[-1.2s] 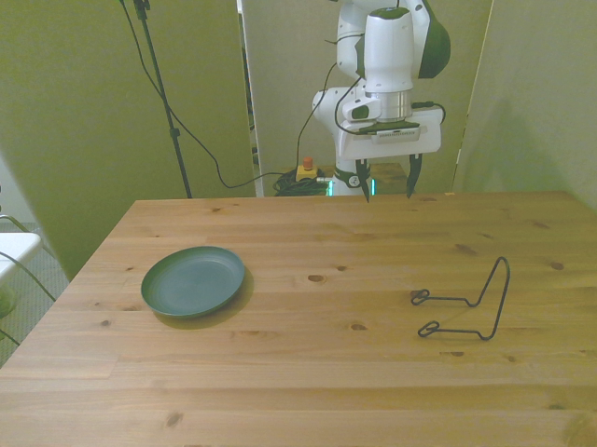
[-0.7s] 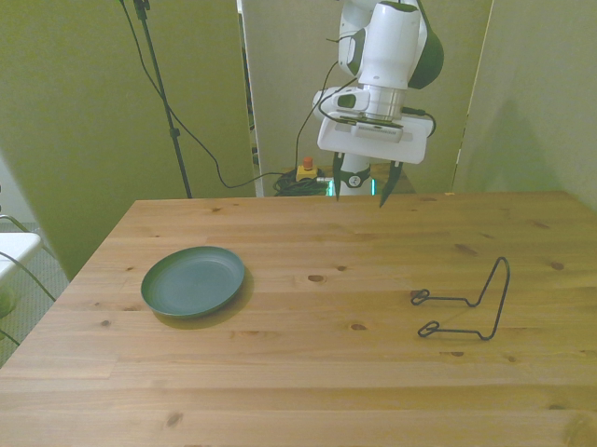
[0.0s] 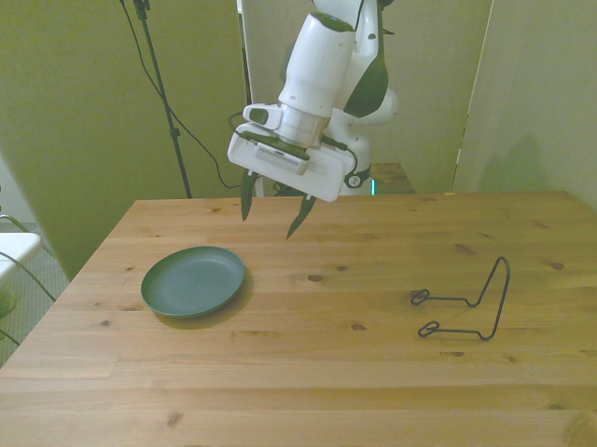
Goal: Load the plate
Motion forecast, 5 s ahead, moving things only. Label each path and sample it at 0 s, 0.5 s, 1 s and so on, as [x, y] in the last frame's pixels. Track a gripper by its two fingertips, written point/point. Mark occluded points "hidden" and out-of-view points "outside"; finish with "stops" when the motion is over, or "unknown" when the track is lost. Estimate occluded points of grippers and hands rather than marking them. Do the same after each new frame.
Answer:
green plate: [193, 281] [193, 281] [193, 281] [193, 281] [193, 281] [193, 281] [191, 281] [200, 275] [211, 267] [240, 246] [305, 231]
robot gripper: [243, 221]/[286, 238] [233, 237]/[275, 256] [222, 255]/[262, 276] [217, 263]/[256, 284] [208, 265]/[246, 288] [209, 268]/[242, 289] [220, 275]/[237, 286] [230, 277]/[241, 284] [243, 274]/[248, 278] [275, 234]/[282, 241] [342, 204]/[351, 211]

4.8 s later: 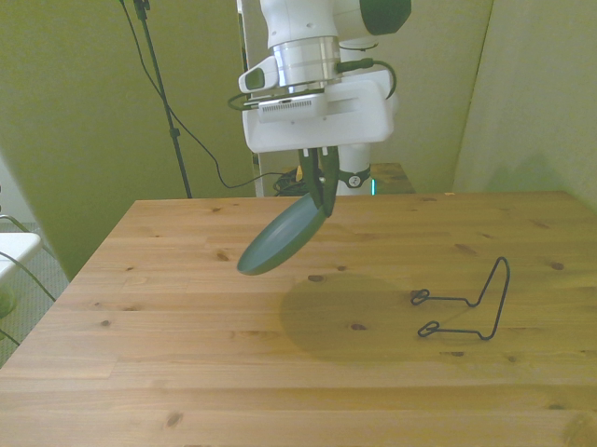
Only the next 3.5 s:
green plate: [283, 233] [356, 228] [416, 241] [468, 256] [492, 267] [485, 276] [479, 279] [476, 279]
robot gripper: [319, 209]/[328, 217] [395, 195]/[405, 198] [453, 204]/[463, 204] [503, 218]/[512, 216] [529, 230]/[537, 228] [520, 242]/[529, 240] [515, 248]/[527, 244] [506, 253]/[531, 239]

